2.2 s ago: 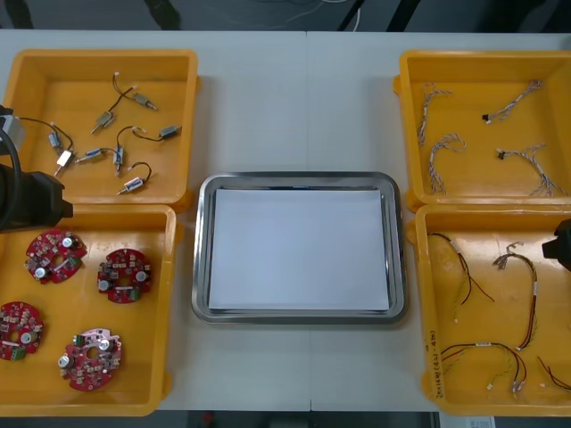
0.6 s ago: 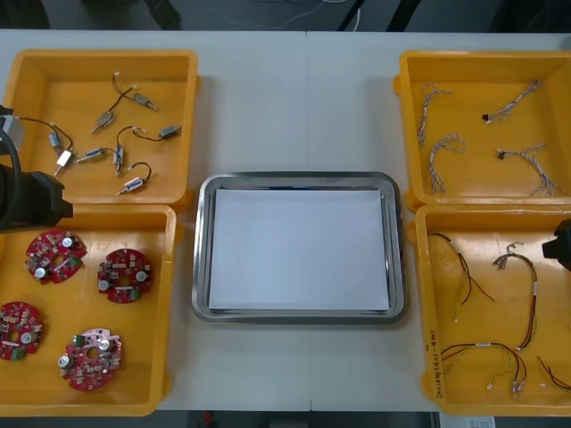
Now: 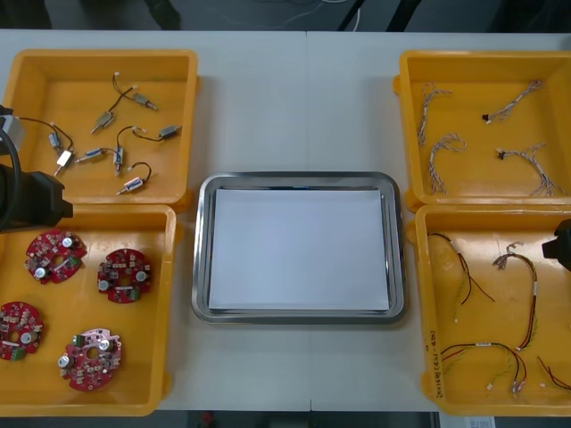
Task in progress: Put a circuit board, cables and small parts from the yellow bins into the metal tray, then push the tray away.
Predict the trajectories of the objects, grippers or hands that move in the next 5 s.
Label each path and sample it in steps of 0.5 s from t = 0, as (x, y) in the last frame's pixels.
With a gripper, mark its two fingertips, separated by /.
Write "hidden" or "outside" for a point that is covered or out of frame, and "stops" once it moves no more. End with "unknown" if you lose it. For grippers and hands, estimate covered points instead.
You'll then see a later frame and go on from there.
left gripper: (71, 211)/(61, 189) (71, 211)/(61, 189) (71, 211)/(61, 189) (71, 211)/(61, 189) (71, 211)/(61, 189) (67, 219)/(56, 196) (58, 246)/(44, 223) (42, 276)/(29, 255) (34, 294)/(19, 276) (29, 310)/(12, 294) (23, 328)/(4, 313)
right gripper: (543, 252)/(557, 232) (543, 252)/(557, 232) (543, 252)/(557, 232) (543, 252)/(557, 232) (543, 252)/(557, 232) (543, 252)/(557, 231) (540, 250)/(553, 230) (539, 264)/(553, 241) (537, 272)/(552, 248) (531, 272)/(546, 249) (524, 270)/(539, 249)

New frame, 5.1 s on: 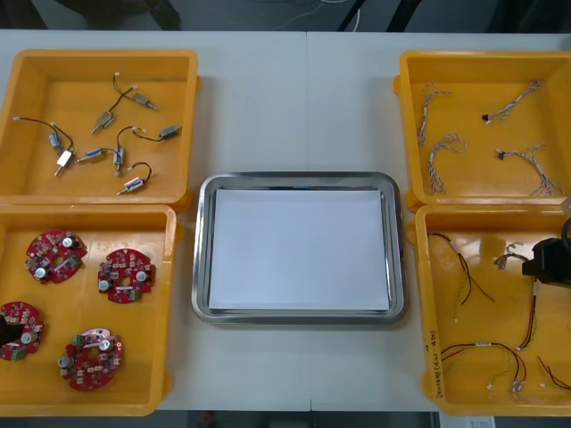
round red circuit board: (16, 331) (16, 331) (16, 331) (16, 331) (16, 331) (16, 331) (17, 330) (14, 324) (9, 313) (5, 303) (1, 300)
red, black and yellow cable: (529, 285) (529, 285) (529, 285) (529, 285) (529, 285) (529, 285) (529, 285) (537, 280) (550, 271) (564, 262) (568, 225)
left gripper: (21, 332)/(3, 317) (35, 346)/(13, 335) (37, 354)/(13, 343) (34, 360)/(14, 350) (41, 355)/(19, 345) (43, 355)/(22, 347) (42, 355)/(29, 349) (35, 349)/(26, 343) (25, 339)/(16, 333) (15, 329)/(7, 323) (4, 325)/(0, 319)
right gripper: (523, 270)/(538, 249) (525, 275)/(541, 255) (524, 276)/(539, 257) (517, 277)/(538, 262) (516, 280)/(538, 265) (515, 281)/(538, 267) (522, 280)/(536, 270) outside outside outside outside

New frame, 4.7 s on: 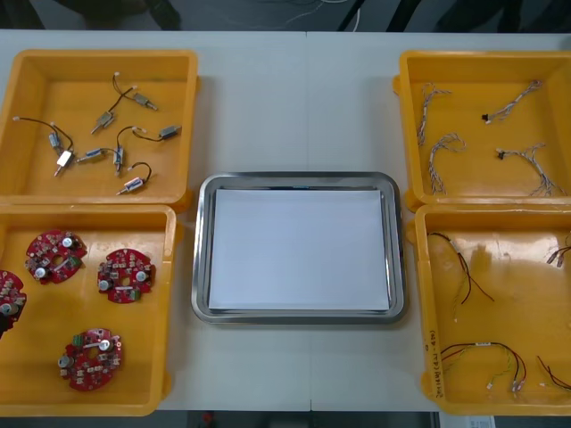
round red circuit board: (3, 299) (2, 287) (16, 261) (46, 241) (105, 233) (169, 238) (210, 251) (232, 262) (236, 268) (239, 275) (240, 277)
red, black and yellow cable: (569, 259) (556, 225) (516, 232) (464, 244) (453, 247) stops
left gripper: (11, 325)/(3, 319) (8, 312)/(2, 307) (24, 286)/(16, 281) (51, 269)/(43, 263) (113, 257)/(105, 252) (182, 261)/(174, 256) (224, 275)/(216, 270) (246, 287)/(238, 282) (249, 292)/(241, 288) (251, 298)/(243, 294) (259, 300)/(237, 292)
right gripper: outside outside (514, 220)/(520, 212) (457, 233)/(463, 225) (442, 236)/(449, 228) stops

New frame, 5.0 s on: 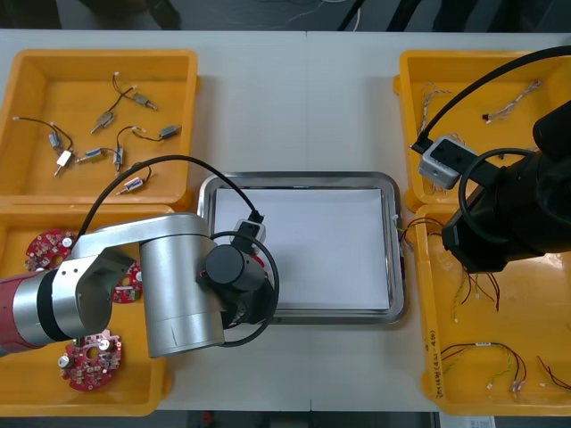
red, black and yellow cable: (456, 249) (451, 251) (418, 267) (369, 277) (342, 278) (334, 277) (338, 276) stops
left gripper: (259, 300)/(237, 292) (259, 285)/(236, 275) (231, 247)/(210, 232) (173, 206)/(140, 203) (136, 183)/(97, 186) (121, 171)/(82, 176) (119, 166)/(83, 173) (122, 168)/(86, 174) (129, 176)/(96, 181) (139, 183)/(109, 187) (142, 188)/(120, 191)
right gripper: (444, 239)/(451, 231) (437, 242)/(443, 234) (405, 258)/(410, 250) (355, 269)/(359, 261) (329, 272)/(333, 264) (323, 270)/(326, 262) (326, 270)/(331, 261) (324, 271)/(332, 255) (321, 266)/(332, 243) (343, 226)/(356, 203) (387, 169)/(399, 145)

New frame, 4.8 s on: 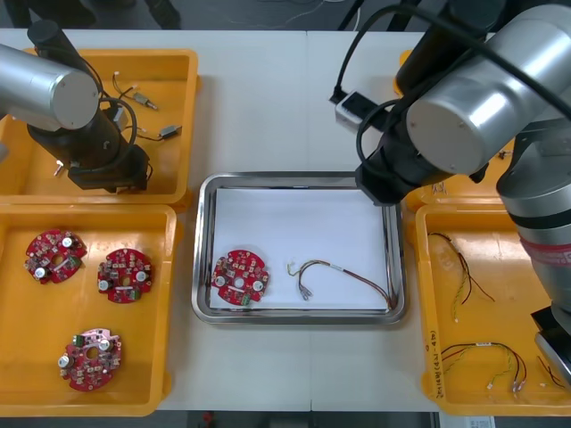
small silver solenoid with wire: (135, 182) hidden hidden (133, 177) (130, 156) (127, 134) (161, 128) hidden hidden hidden hidden
left gripper: (143, 187)/(114, 191) (141, 190)/(128, 191) (140, 187)/(128, 188) (139, 180)/(128, 181) (136, 159)/(125, 159) (133, 137)/(122, 137) (167, 131)/(156, 132) (215, 161)/(204, 163) (234, 201)/(223, 204) (241, 210)/(231, 214) (247, 209)/(229, 216)
right gripper: (360, 190)/(374, 166) (426, 137)/(437, 114) (475, 132)/(490, 110) (514, 128)/(533, 109) (515, 128)/(540, 118) (516, 128)/(547, 127) (511, 133)/(544, 138) (500, 140)/(532, 147) (494, 152)/(523, 159) (502, 159)/(514, 162) (505, 160)/(511, 162)

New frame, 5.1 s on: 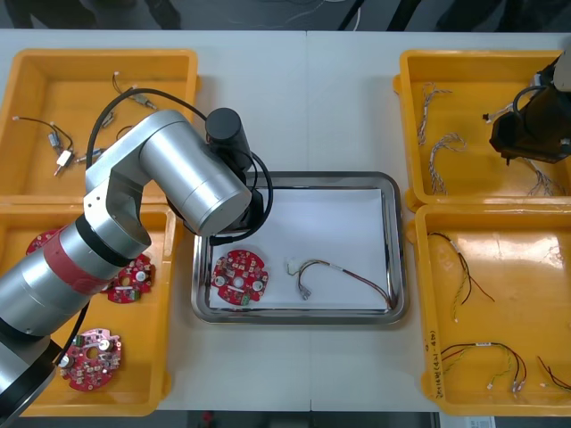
twisted white cable with black plug: (529, 164) (516, 161) (504, 158) (496, 157) stops
left gripper: (248, 209)/(227, 217) (230, 201)/(202, 208) (211, 193)/(177, 200) (180, 182)/(142, 188) (130, 167)/(91, 171) (101, 147)/(62, 153) (79, 153)/(42, 150) (70, 151)/(38, 146) (63, 151)/(34, 146) (64, 152)/(36, 149) (69, 163)/(42, 158)
right gripper: (505, 160)/(511, 161) (493, 153)/(499, 154) (480, 146)/(487, 147) (472, 140)/(486, 143) (469, 136)/(501, 144) (498, 128)/(533, 128) (502, 126)/(529, 125) (496, 134)/(521, 134) (491, 146)/(516, 147) (487, 153)/(511, 154) (485, 160)/(509, 162)

